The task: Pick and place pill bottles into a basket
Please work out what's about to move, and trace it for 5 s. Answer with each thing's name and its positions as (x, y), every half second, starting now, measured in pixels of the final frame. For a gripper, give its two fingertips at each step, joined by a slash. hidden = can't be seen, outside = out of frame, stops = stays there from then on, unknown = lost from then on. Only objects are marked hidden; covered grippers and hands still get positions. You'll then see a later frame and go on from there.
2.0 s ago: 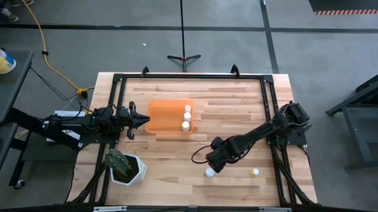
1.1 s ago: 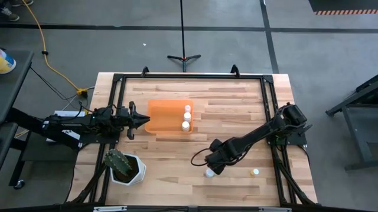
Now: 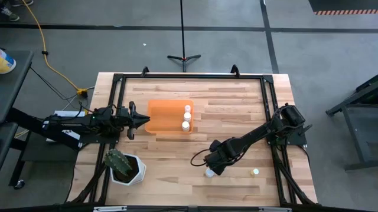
right gripper: (209, 160)/(212, 165) (208, 158)/(211, 164) (202, 149)/(204, 154) (191, 126)/(192, 131) (182, 106)/(183, 111) (178, 97)/(177, 102) (174, 97)/(174, 102) (173, 99)/(173, 105) (174, 107)/(174, 112) (177, 113)/(176, 118) (179, 113)/(178, 121)

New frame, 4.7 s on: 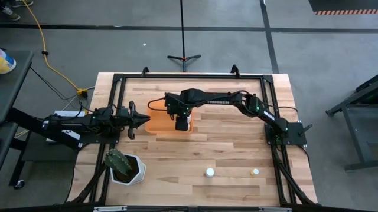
right gripper: (178, 114)/(178, 120) (179, 113)/(178, 122) (178, 107)/(176, 118) (176, 103)/(174, 115) (178, 122)/(178, 134) (176, 145)/(178, 157) (181, 135)/(182, 146) (218, 130)/(220, 141) (247, 128)/(250, 140) (244, 141)/(249, 153) (241, 155)/(248, 165)

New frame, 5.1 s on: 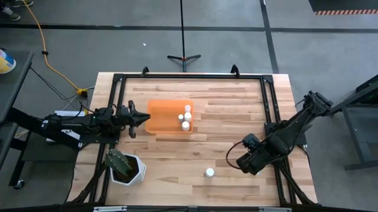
right gripper: (240, 157)/(248, 168) (244, 162)/(252, 171) (247, 166)/(256, 174) (249, 170)/(260, 176) (250, 170)/(259, 175) (251, 170)/(258, 174) (251, 170)/(256, 174) (250, 170)/(255, 174) (235, 169)/(240, 173) (221, 146)/(223, 150) (206, 122)/(207, 128)

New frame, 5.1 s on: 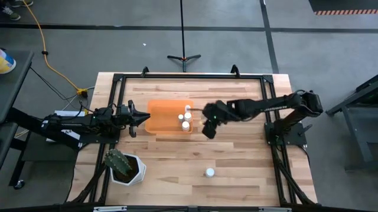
small orange pill bottle: (205, 120) (191, 105) (185, 105) (180, 105) (182, 110) hidden hidden hidden hidden hidden hidden
right gripper: (203, 118)/(204, 123) (191, 102)/(191, 107) (185, 102)/(185, 107) (180, 102)/(180, 108) (182, 107)/(181, 112) (183, 109)/(182, 114) (183, 108)/(182, 115) (183, 106)/(182, 114) (181, 101)/(180, 109) (178, 104)/(177, 113) (181, 120)/(181, 129)

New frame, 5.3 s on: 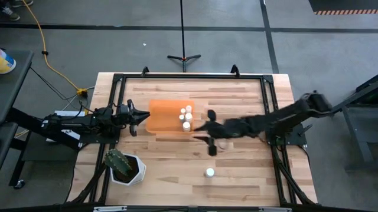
white pill bottle: (209, 173) (209, 173) (209, 173) (209, 173) (208, 171) (203, 165) (183, 141) (177, 117) (179, 124) stops
right gripper: (193, 130)/(193, 137) (205, 161)/(209, 170) (206, 167)/(210, 180) (207, 167)/(211, 179) (205, 166)/(208, 177) (198, 161)/(201, 170) (180, 136)/(181, 145) (173, 113)/(173, 122) (175, 119)/(175, 128) (175, 122)/(176, 131) (175, 122)/(176, 132)

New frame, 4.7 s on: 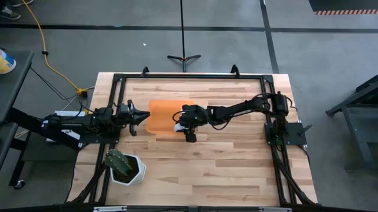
right gripper: (175, 122)/(176, 131) (175, 121)/(176, 132) (177, 115)/(178, 124) (213, 116)/(213, 119) (232, 116)/(232, 117) (236, 116)/(236, 117) stops

